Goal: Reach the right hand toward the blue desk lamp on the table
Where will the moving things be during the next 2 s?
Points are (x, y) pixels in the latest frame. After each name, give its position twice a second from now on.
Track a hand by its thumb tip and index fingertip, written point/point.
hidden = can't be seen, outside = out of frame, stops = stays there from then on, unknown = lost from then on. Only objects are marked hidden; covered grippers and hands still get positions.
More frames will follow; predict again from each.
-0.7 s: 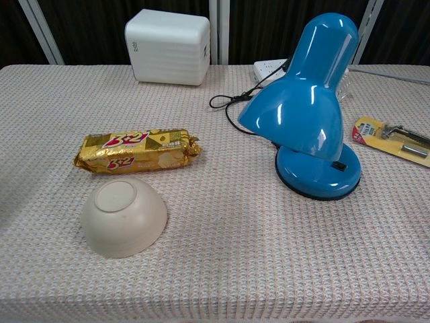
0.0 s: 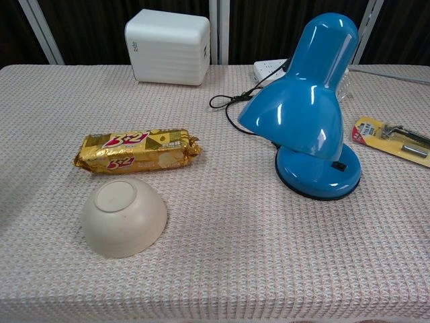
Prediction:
right robot hand: outside outside (417, 163)/(391, 134) (386, 181)/(344, 157) (383, 188)/(335, 164)

